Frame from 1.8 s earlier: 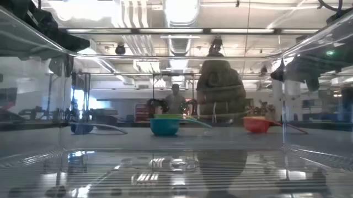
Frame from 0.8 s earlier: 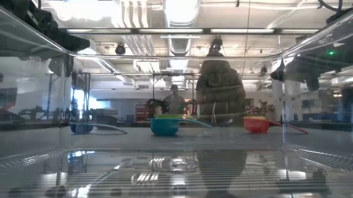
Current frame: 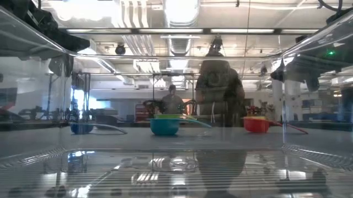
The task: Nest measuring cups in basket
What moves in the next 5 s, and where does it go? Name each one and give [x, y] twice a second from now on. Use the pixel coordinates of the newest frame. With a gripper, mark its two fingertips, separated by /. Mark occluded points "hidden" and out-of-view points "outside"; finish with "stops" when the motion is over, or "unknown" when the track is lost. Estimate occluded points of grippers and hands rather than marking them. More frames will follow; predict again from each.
robot's right gripper: [273, 85]/[273, 85] [273, 85]/[273, 85] [273, 85]/[273, 85] [273, 85]/[273, 85] [273, 85]/[273, 85] [273, 85]/[273, 85] [269, 74]/[269, 74] [263, 50]/[263, 50] [235, 63]/[235, 63] [208, 81]/[208, 81] [187, 85]/[187, 85]

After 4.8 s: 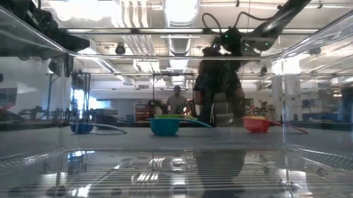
green measuring cup: [171, 120] [171, 120] [171, 120] [171, 120] [171, 120] [171, 120] [171, 120] [171, 120] [173, 120] [177, 106] [189, 73]
robot's right gripper: [196, 85]/[196, 85] [184, 88]/[184, 88] [188, 91]/[188, 91] [186, 93]/[191, 97] [184, 98]/[192, 103] [186, 114]/[194, 116] [184, 121]/[192, 122] [184, 120]/[191, 121] [186, 121]/[189, 121] [189, 107]/[192, 108] [207, 72]/[208, 74]

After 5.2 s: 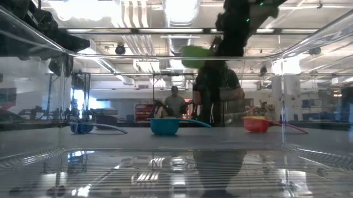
green measuring cup: [198, 57] [220, 39] [227, 36] [273, 17] [309, 3] hidden hidden hidden hidden hidden hidden
robot's right gripper: [216, 57]/[216, 60] [246, 42]/[244, 48] [258, 36]/[256, 44] [272, 15]/[267, 26] outside outside outside outside outside outside outside

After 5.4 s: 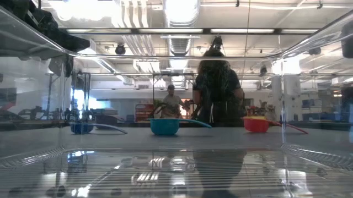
green measuring cup: hidden hidden hidden hidden hidden hidden hidden hidden hidden [332, 108] [299, 111]
orange measuring cup: hidden hidden hidden hidden hidden hidden hidden hidden hidden [331, 114] [298, 115]
robot's right gripper: outside outside outside outside outside outside outside outside outside outside/[333, 120] [334, 118]/[317, 117]

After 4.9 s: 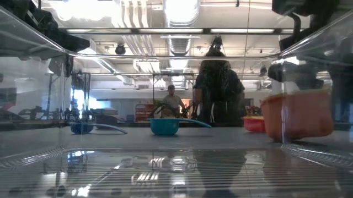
orange measuring cup: [297, 115] [299, 115] [300, 118] [302, 121] stops
robot's left gripper: [90, 45]/[90, 45] [90, 45]/[90, 45] [90, 45]/[90, 45] [90, 45]/[90, 45] [90, 45]/[90, 45] [90, 45]/[90, 45] [92, 48]/[92, 48] [92, 47]/[92, 47] [82, 12]/[82, 12] [83, 28]/[83, 28] [82, 11]/[82, 11]
robot's right gripper: [334, 118]/[315, 117] [331, 106]/[315, 106] [338, 95]/[309, 98] [267, 38]/[255, 50] [228, 1]/[227, 17] [225, 22]/[224, 32] [203, 37]/[202, 47] [178, 37]/[181, 49] [157, 17]/[162, 30] stops

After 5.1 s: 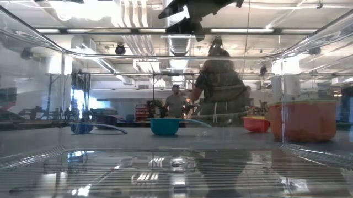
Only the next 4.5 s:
robot's left gripper: [86, 5]/[86, 5] outside [126, 39]/[126, 39] [114, 76]/[114, 76] [98, 101]/[107, 99] [97, 110]/[107, 108] [96, 113]/[107, 111] [103, 107]/[115, 105] [111, 107]/[122, 105] [119, 113]/[127, 112]
robot's right gripper: [161, 18]/[167, 30] [170, 15]/[175, 26] [181, 10]/[185, 22] [191, 4]/[195, 17] [207, 8]/[210, 21] [229, 14]/[232, 27] [241, 15]/[243, 27] [243, 18]/[244, 29] [243, 21]/[245, 32] [244, 22]/[245, 32]

